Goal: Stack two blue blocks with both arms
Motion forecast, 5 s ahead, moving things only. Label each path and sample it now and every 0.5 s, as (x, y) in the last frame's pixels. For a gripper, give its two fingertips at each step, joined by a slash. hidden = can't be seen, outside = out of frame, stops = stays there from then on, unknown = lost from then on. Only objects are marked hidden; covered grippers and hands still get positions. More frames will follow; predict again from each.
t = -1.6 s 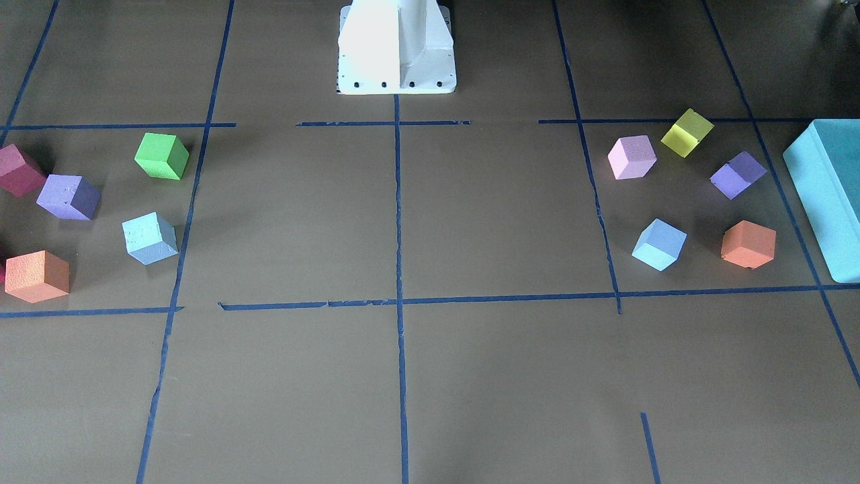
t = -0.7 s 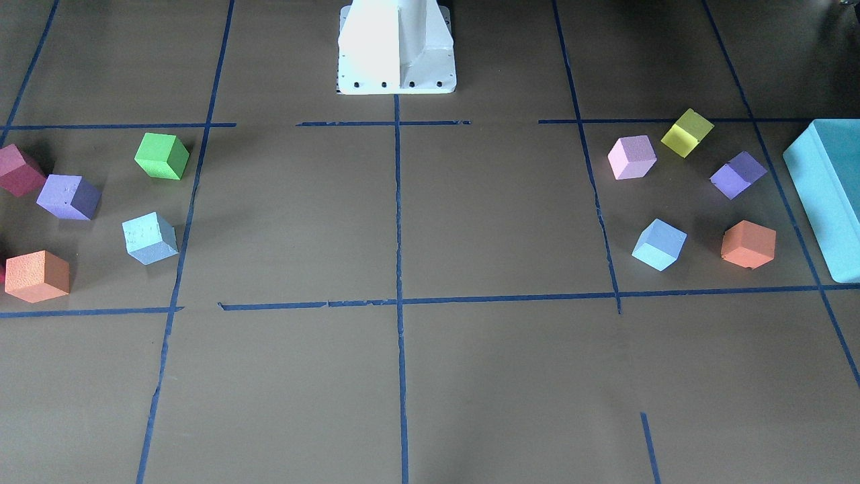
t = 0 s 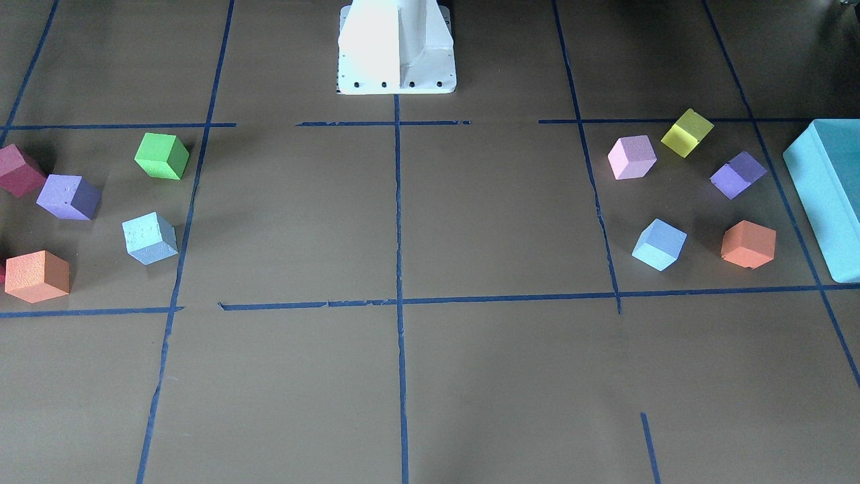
light blue block: (149, 238) (149, 238) (149, 238) (149, 238) (147, 240) (146, 241) (152, 239) (246, 227) (336, 218) (358, 220) (380, 222)
robot's right gripper: outside (34, 214)/outside (131, 233)/(78, 248) (164, 233)/(113, 249) (173, 233)/(124, 249) (173, 236)/(128, 250) (169, 237)/(139, 247) (266, 223)/(235, 230) (374, 223)/(344, 225) (400, 229)/(372, 229) (409, 229)/(381, 229)

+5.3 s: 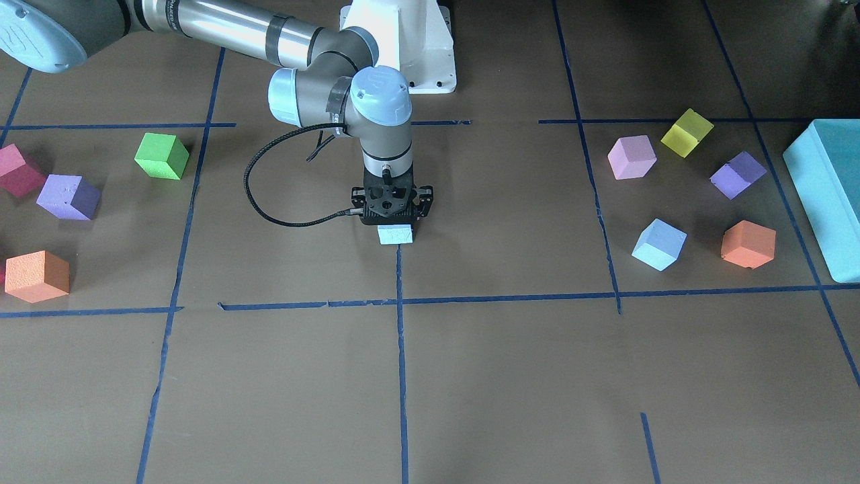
robot's left gripper: outside outside (828, 180)/(782, 172) (731, 200)/(691, 212) (705, 222)/(670, 243) (680, 235)/(646, 259) (682, 234)/(649, 258) (687, 236)/(655, 262) (683, 236)/(652, 263) (682, 236)/(651, 262) (690, 237)/(659, 264)
robot's right gripper: (412, 227)/(384, 227) (421, 223)/(384, 225) (373, 188)/(321, 194) (305, 178)/(254, 181) (296, 180)/(245, 182) (297, 180)/(246, 182) (303, 179)/(252, 181) (305, 178)/(255, 179) (308, 176)/(258, 178) (313, 175)/(263, 177) (316, 173)/(267, 175)

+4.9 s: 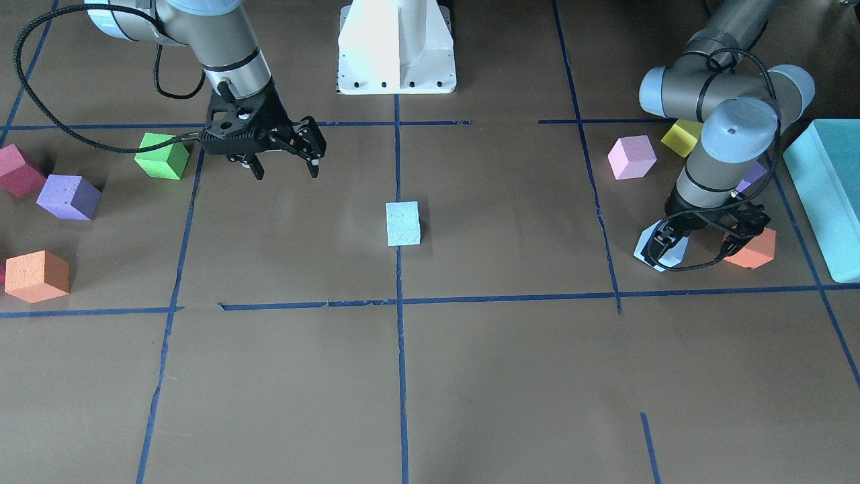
light blue block: (661, 246) (657, 246) (658, 245) (644, 240) (591, 228) (538, 216) (464, 198) (414, 201) (400, 208) stops
robot's left gripper: (689, 237)/(658, 264) (696, 235)/(665, 264) (697, 228)/(666, 257) (681, 228)/(649, 255) (660, 235)/(638, 251) (568, 219)/(542, 227) (460, 191)/(430, 191) (418, 202)/(388, 200) (415, 206)/(386, 205) (414, 209)/(385, 208) (415, 214)/(386, 214)
robot's right gripper: (315, 174)/(265, 176) (323, 171)/(274, 172) (326, 169)/(277, 171) (327, 169)/(279, 170) (328, 167)/(280, 169) (301, 160)/(252, 161) (284, 164)/(235, 164) (270, 164)/(220, 163) stops

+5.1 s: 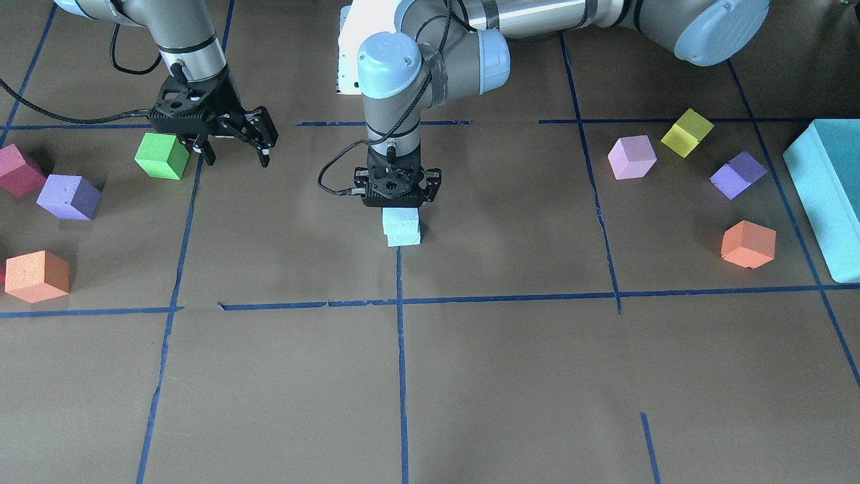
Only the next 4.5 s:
robot's left gripper: (416, 214)/(387, 214) (426, 208)/(377, 207) (451, 183)/(395, 181) (592, 172)/(532, 165) (813, 178)/(746, 164) outside outside outside outside outside
robot's right gripper: (266, 165)/(216, 163) (266, 165)/(217, 164) (265, 166)/(216, 164) (233, 167)/(181, 167) (81, 159)/(22, 164) outside outside stops

